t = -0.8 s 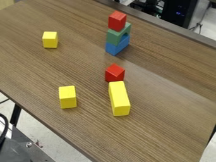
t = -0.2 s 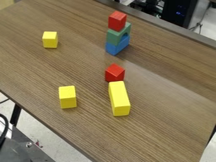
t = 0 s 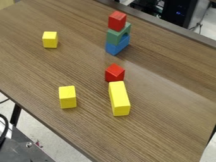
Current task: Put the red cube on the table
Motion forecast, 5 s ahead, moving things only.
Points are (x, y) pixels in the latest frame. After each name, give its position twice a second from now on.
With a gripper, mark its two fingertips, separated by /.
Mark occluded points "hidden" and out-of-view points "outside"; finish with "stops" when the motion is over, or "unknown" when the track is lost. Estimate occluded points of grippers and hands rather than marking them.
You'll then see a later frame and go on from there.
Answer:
black gripper: outside outside (101, 2)/(127, 9) (100, 4)/(124, 10) (100, 5)/(123, 11) (101, 2)/(125, 8) (102, 6)/(126, 11) (103, 9)/(128, 15) (107, 13)/(124, 17) (107, 16)/(125, 20) (105, 16)/(129, 22)

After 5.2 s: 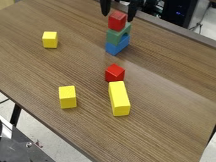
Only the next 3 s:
red cube: (117, 21) (119, 21) (118, 21) (108, 14) (95, 18) (84, 32) (81, 40)
black gripper: (105, 16)/(129, 22) (109, 20)/(126, 24) (109, 21)/(125, 25) (99, 14)/(116, 18) (86, 20)/(103, 22) (75, 33)/(91, 35) (72, 41)/(88, 42)

